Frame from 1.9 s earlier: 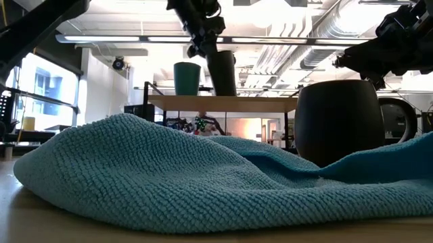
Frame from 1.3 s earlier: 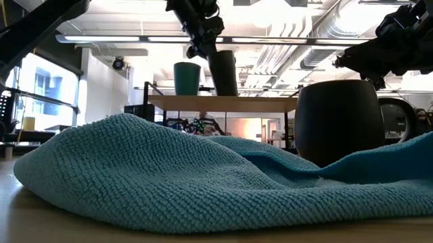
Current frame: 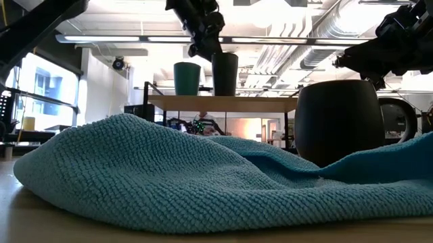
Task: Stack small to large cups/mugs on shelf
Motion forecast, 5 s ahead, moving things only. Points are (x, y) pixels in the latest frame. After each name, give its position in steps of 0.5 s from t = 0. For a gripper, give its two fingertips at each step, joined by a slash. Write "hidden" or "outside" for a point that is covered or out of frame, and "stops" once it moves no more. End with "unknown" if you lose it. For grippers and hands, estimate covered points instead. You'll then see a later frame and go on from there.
robot's left gripper: (217, 64)/(221, 59) (216, 56)/(221, 51) (206, 22)/(210, 17) outside outside outside outside outside outside (125, 16)/outside (101, 42)/(99, 25)
robot's right gripper: (343, 54)/(339, 62) (343, 54)/(339, 62) (343, 54)/(339, 62) (343, 53)/(339, 61) (343, 42)/(338, 52) (343, 37)/(338, 47) (343, 37)/(338, 47) (343, 37)/(338, 46) (343, 37)/(338, 46) (348, 38)/(342, 49) (347, 50)/(341, 60)

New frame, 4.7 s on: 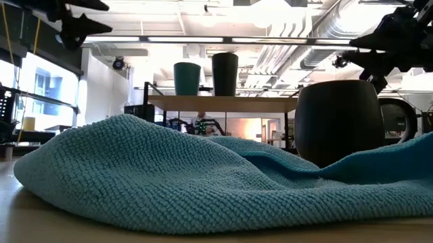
robot's left gripper: (113, 30)/(110, 11) (99, 46)/(97, 28) (102, 59)/(106, 44) (112, 10)/outside (116, 10)/outside (110, 8)/outside (105, 3)/outside (106, 7)/outside (106, 7)/outside (107, 11)/outside (107, 11)/outside
robot's right gripper: (348, 44)/(343, 55) (344, 51)/(338, 61) (342, 51)/(336, 61) (339, 53)/(334, 62) (339, 53)/(334, 62) (339, 53)/(333, 61) (336, 42)/(330, 51) (329, 66)/(328, 75) (317, 75)/(317, 82) (323, 68)/(322, 75) (313, 58)/(303, 61)

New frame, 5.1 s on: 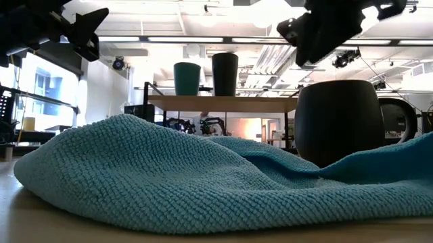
round black mug: (348, 126) (342, 124) (343, 125) (344, 126) (344, 126) (343, 125) (343, 124) (334, 103) (321, 68) (303, 42) (276, 49)
robot's right gripper: (309, 60)/(299, 63) (305, 93)/(294, 93) (307, 92)/(295, 93) (310, 83)/(297, 83) (307, 95)/(294, 94) (300, 106)/(295, 106) (304, 110)/(304, 110) (316, 99)/(316, 99) (312, 63)/(312, 63) (295, 38)/(295, 38) (272, 45)/(272, 45)

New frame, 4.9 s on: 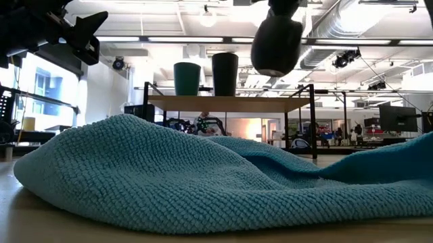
round black mug: (277, 47) (275, 57) (278, 66) (278, 72) (271, 76) (270, 79) (268, 79) stops
robot's left gripper: (106, 15)/outside (106, 18)/outside (106, 18)/outside (108, 21)/outside (109, 23)/(90, 2) stops
robot's right gripper: (275, 43)/(275, 43) (274, 52)/(274, 52) (277, 59)/(277, 59) (274, 65)/(274, 65) (270, 69)/(270, 69) (269, 72)/(269, 72) (266, 75)/(266, 75) stops

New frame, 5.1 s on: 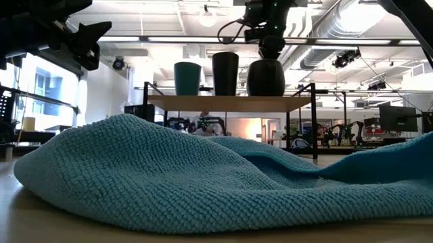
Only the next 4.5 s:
robot's right gripper: (264, 76)/(264, 76) (262, 75)/(262, 75) (263, 75)/(263, 76) (263, 56)/(263, 56) (270, 19)/(269, 22) outside outside outside outside outside

